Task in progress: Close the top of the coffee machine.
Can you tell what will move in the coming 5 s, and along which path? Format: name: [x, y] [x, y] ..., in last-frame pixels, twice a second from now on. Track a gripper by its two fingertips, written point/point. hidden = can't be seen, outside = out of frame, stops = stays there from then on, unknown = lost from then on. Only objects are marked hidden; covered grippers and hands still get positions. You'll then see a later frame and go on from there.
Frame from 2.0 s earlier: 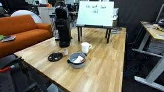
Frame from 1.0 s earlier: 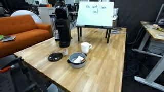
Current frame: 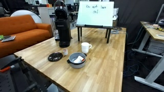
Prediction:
black robot gripper: [59, 5]/[61, 5] [59, 5]/[61, 5] [59, 5]/[61, 4] [58, 5]/[60, 4] [57, 5]/[59, 5] [57, 5]/[59, 4] [58, 3]/[60, 3] [59, 2]/[61, 1] stops

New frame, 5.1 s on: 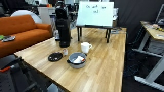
black coffee machine: [62, 25] [62, 25] [62, 25] [62, 25] [62, 25] [62, 25] [62, 25] [62, 26] [62, 28] [62, 30] [62, 30]
black robot gripper: [59, 2]/[61, 1] [59, 2]/[61, 2] [59, 3]/[61, 3] [59, 4]/[61, 3] [59, 4]/[61, 4] [59, 4]/[61, 4] [58, 5]/[60, 4] [57, 6]/[59, 6] [56, 11]/[58, 10] [56, 11]/[58, 10] outside

